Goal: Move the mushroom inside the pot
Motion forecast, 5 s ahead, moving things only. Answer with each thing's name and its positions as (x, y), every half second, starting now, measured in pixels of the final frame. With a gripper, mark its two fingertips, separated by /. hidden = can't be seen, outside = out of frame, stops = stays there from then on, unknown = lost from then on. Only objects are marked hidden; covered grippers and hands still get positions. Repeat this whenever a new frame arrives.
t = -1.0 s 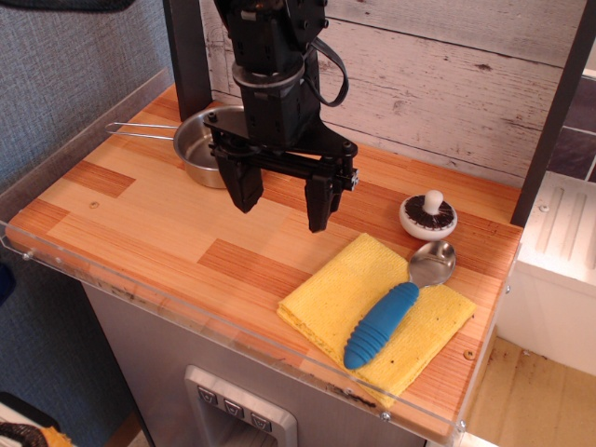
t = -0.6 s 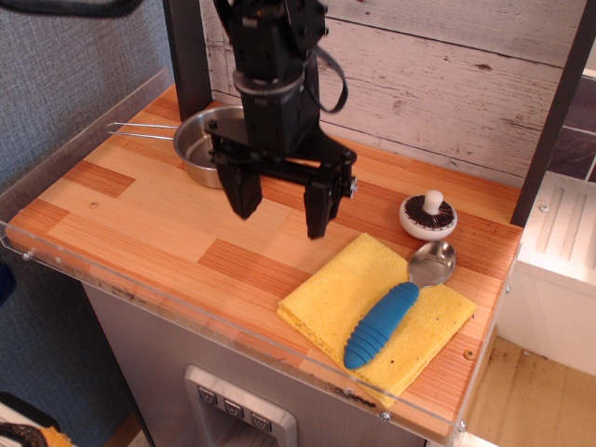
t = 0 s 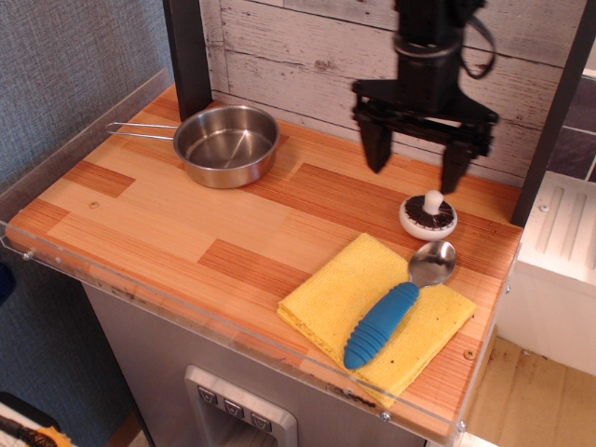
white and dark brown toy mushroom: (428, 217) (428, 217) (434, 214) (449, 206) (450, 200) (447, 193) (447, 194) (449, 195) (447, 194) (444, 191) (434, 187)
black robot gripper: (376, 171)/(447, 193) (387, 196)/(447, 216) (397, 210)/(446, 229) (411, 206)/(455, 223) (394, 197)/(425, 209) (357, 178)/(368, 181) (372, 170)/(402, 180) (395, 167)/(454, 195) (408, 171)/(465, 199) (431, 183)/(468, 200) (422, 178)/(445, 188)

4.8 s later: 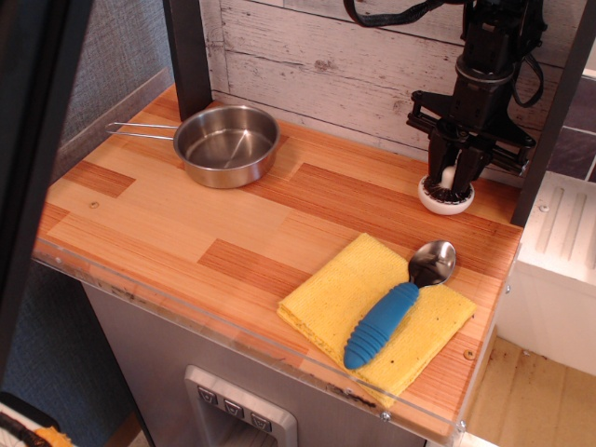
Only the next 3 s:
white and dark brown toy mushroom: (446, 192) (415, 179) (300, 147) (228, 121) (234, 140) (233, 144) (233, 147)
black robot gripper: (435, 183)/(457, 194) (403, 170)/(426, 179) (286, 139)/(311, 144) (213, 114)/(239, 118) (222, 114)/(250, 118) (249, 102)/(302, 113) (265, 95)/(333, 110)

